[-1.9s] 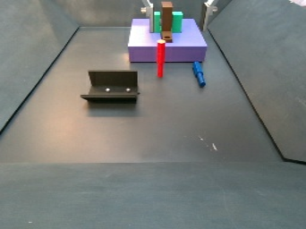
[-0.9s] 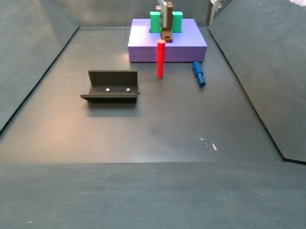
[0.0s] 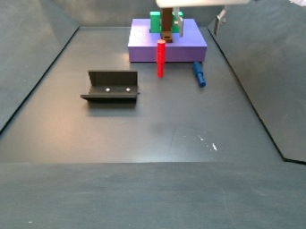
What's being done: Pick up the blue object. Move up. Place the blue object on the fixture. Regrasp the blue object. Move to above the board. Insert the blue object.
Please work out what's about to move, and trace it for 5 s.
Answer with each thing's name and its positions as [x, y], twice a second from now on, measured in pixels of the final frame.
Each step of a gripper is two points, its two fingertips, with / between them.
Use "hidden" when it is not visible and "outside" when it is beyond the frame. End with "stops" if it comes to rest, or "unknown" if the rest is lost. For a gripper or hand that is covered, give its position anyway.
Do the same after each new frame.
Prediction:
blue peg: [199, 74] [199, 74] [199, 74] [199, 74] [199, 74] [199, 74] [200, 74] [201, 74] [202, 73] [203, 76] [208, 64]
gripper: [180, 34]/[213, 33] [188, 46]/[218, 46] [187, 54]/[216, 54] [185, 61]/[214, 61] [186, 65]/[214, 64] [185, 66]/[212, 65] [184, 68]/[211, 67] [191, 67]/[203, 67] [192, 67]/[204, 66] [193, 69]/[206, 69] [196, 62]/[208, 61]

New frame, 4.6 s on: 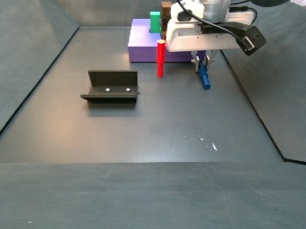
blue peg: [204, 76] [208, 61] [205, 58] [197, 55] [178, 50] [159, 43] [142, 40] [131, 50] [123, 65] [115, 74] [112, 74]
gripper: [194, 69]/[206, 69] [197, 57]/[210, 57] [197, 53]/[210, 53] [186, 47]/[201, 47] [168, 41]/[184, 42] [149, 29]/[165, 31] [136, 25]/[152, 28] [123, 28]/[139, 31] [116, 50]/[131, 53] [108, 58]/[123, 60] [105, 60]/[120, 62]

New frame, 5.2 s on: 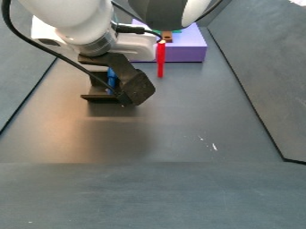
gripper: [105, 60]/[120, 62] [92, 49]/[126, 53] [79, 49]/[113, 51] [73, 54]/[108, 53] [82, 56]/[118, 55] [89, 48]/[124, 50] [89, 50]/[124, 54] [87, 61]/[121, 64] [89, 64]/[123, 68] [98, 65]/[114, 67] [99, 65]/[115, 67]

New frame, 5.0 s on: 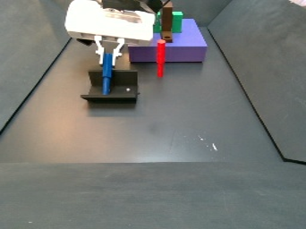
blue peg: [107, 73] [105, 68] [103, 65] hidden hidden hidden hidden hidden hidden hidden hidden
gripper: [99, 65]/[115, 67] [100, 64]/[116, 65] [92, 37]/[109, 39] outside outside outside outside outside outside outside outside

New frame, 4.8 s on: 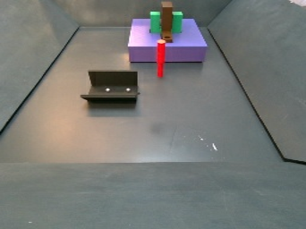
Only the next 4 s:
blue peg: hidden hidden hidden hidden [167, 1] [164, 2] [164, 5] [164, 7] [164, 10]
gripper: outside outside outside outside outside outside outside outside [156, 8]/[167, 7]

